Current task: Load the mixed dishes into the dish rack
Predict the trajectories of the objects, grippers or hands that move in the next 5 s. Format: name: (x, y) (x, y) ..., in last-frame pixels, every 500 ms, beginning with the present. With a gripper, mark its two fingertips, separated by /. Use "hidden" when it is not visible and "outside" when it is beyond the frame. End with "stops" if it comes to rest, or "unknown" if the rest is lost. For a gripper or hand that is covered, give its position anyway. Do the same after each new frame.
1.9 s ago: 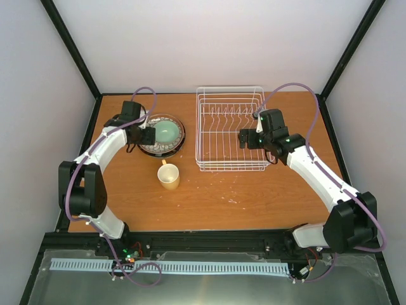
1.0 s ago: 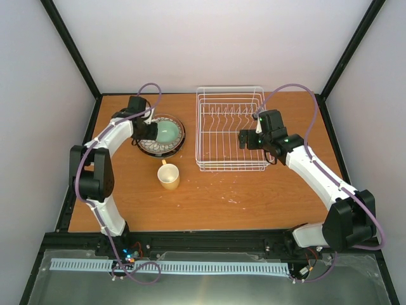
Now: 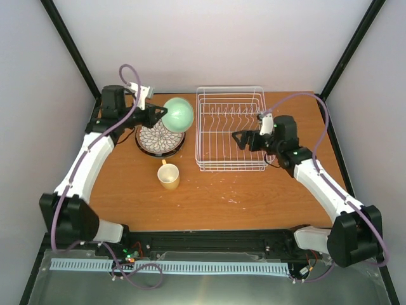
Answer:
green bowl: (178, 115) (191, 141) (198, 147) (200, 142) (200, 137) stops
robot's left gripper: (166, 111)/(167, 111) (185, 134)/(185, 134) (195, 140)/(195, 140) (197, 137)/(197, 137) (198, 134)/(197, 134) (198, 132)/(198, 132) (196, 135)/(196, 135) (197, 136)/(197, 137) (198, 133)/(198, 133) stops
robot's right gripper: (233, 134)/(251, 133) (231, 138)/(227, 140) (217, 144)/(212, 148) (213, 146)/(208, 151) (210, 144)/(205, 149) (209, 144)/(204, 148) (210, 143)/(205, 147) (211, 141)/(206, 144) stops

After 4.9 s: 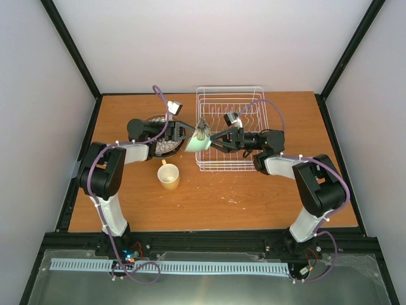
green bowl: (199, 137) (201, 137) (203, 137) (209, 136) (217, 121) (233, 140) (242, 144) (245, 148) (246, 152) (247, 154) (246, 157)
robot's left gripper: (199, 133)/(198, 133) (201, 131)/(199, 131) (200, 130)/(198, 130) (198, 125)/(195, 126) (183, 98)/(186, 100) (164, 109)/(171, 111) (153, 116)/(161, 118) (151, 122)/(159, 123) (156, 132)/(166, 136) (159, 149)/(168, 153) (158, 162)/(165, 167)
robot's right gripper: (210, 139)/(206, 142) (212, 139)/(209, 142) (215, 138)/(212, 142) (219, 138)/(216, 142) (229, 128)/(229, 132) (234, 136)/(244, 136) (240, 142)/(252, 140) (239, 145)/(250, 142) (239, 146)/(255, 141) (243, 136)/(262, 131) (247, 128)/(269, 124)

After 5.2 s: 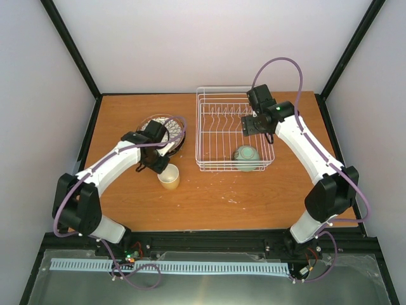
yellow mug: (169, 175) (171, 176) (172, 153) (178, 132) (183, 127) (187, 126) (190, 126) (191, 125) (192, 126) (189, 127) (197, 123)
robot's left gripper: (157, 164)/(164, 169) (165, 171)/(166, 171) (163, 148)/(164, 149) (175, 130)/(175, 131) (190, 125)/(190, 125) (189, 125)/(189, 126) (193, 129)/(193, 130) (195, 129)/(195, 129) (194, 129)/(194, 129) (195, 130)/(195, 132) (180, 117)/(188, 128)
robot's right gripper: (247, 128)/(269, 124) (247, 128)/(268, 124) (240, 125)/(261, 122) (224, 112)/(235, 116) (209, 114)/(218, 117) (211, 113)/(216, 115) (197, 118)/(204, 118) (195, 125)/(205, 124) (194, 125)/(199, 124) (196, 126)/(197, 126) (201, 122)/(202, 122)

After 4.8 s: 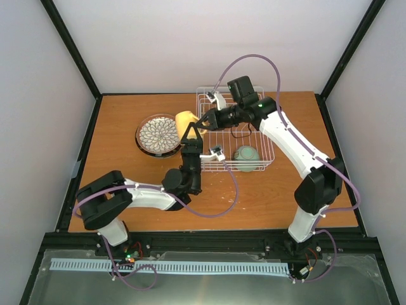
yellow mug: (188, 126) (210, 120) (223, 120) (223, 132) (217, 140) (211, 140) (209, 140) (207, 141) (209, 144) (212, 147) (217, 149)
robot's left gripper: (193, 123)/(193, 131) (144, 108)/(174, 120) (112, 116)/(149, 121) (109, 124)/(145, 126) (107, 124)/(142, 125) (109, 122)/(143, 123) (109, 121)/(143, 123) (108, 122)/(142, 123) (104, 123)/(139, 124) (109, 121)/(143, 124) (112, 124)/(145, 125)
robot's right gripper: (198, 125)/(199, 125) (211, 117)/(213, 116) (234, 125)/(236, 124) (233, 133)/(235, 132) (231, 138)/(232, 137) (223, 137)/(224, 136) (221, 136)/(222, 135) (221, 142)/(223, 140) (218, 146)/(224, 140) (224, 149)/(235, 138) (227, 140)/(241, 127)

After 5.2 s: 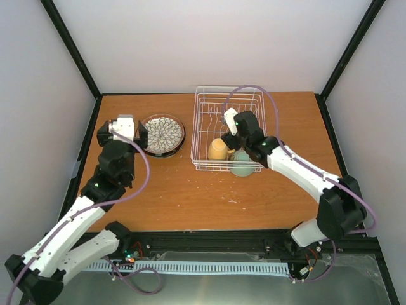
flower-patterned plate: (161, 133) (161, 133) (161, 133) (161, 133) (161, 133) (162, 132) (160, 127) (164, 121) (167, 123) (169, 121) (172, 123)
robot's left gripper: (108, 122)/(139, 122) (120, 129)/(130, 128) (135, 135)/(140, 134) (136, 138)/(142, 137) (138, 140)/(143, 139) (142, 133)/(143, 133) (138, 127)/(138, 127) (141, 119)/(142, 119) (145, 121)/(146, 121) (147, 120)/(147, 120) (147, 119)/(149, 119)
robot's right gripper: (226, 134)/(244, 120) (225, 125)/(239, 117) (220, 126)/(234, 117) (220, 127)/(234, 119) (219, 128)/(233, 119) (218, 130)/(233, 121) (212, 129)/(227, 119) (199, 134)/(211, 126) (188, 124)/(195, 118) (177, 126)/(179, 124) (182, 123)/(183, 123)

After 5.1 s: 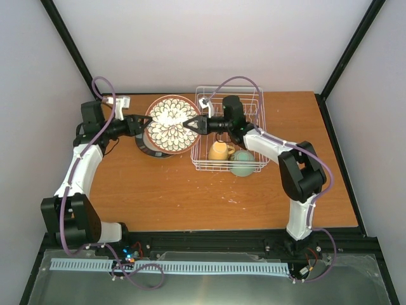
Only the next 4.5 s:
yellow mug: (219, 151) (219, 151) (219, 151) (219, 151) (219, 151) (219, 151) (220, 152) (221, 156) (223, 158) (224, 161)
flower-patterned plate: (173, 124) (197, 109) hidden hidden hidden (254, 111) (249, 113) (251, 118) (253, 119) (256, 119)
white wire dish rack: (230, 129) (230, 129) (230, 129) (230, 129) (230, 129) (230, 129) (230, 129) (232, 131) (234, 132) (236, 133)
robot's left gripper: (144, 119)/(151, 119) (123, 111)/(143, 110) (102, 114)/(127, 111) (100, 119)/(126, 116) (100, 119)/(126, 117) (100, 119)/(125, 117) (101, 120)/(126, 117) (102, 121)/(127, 119) (101, 122)/(126, 119) (98, 122)/(124, 120)
robot's right gripper: (183, 124)/(184, 124) (210, 110)/(212, 110) (264, 84)/(268, 84) (269, 99)/(273, 99) (267, 106)/(270, 107) (262, 108)/(265, 108) (257, 108)/(260, 108) (255, 117)/(262, 116) (255, 118)/(271, 117) (257, 111)/(274, 110)

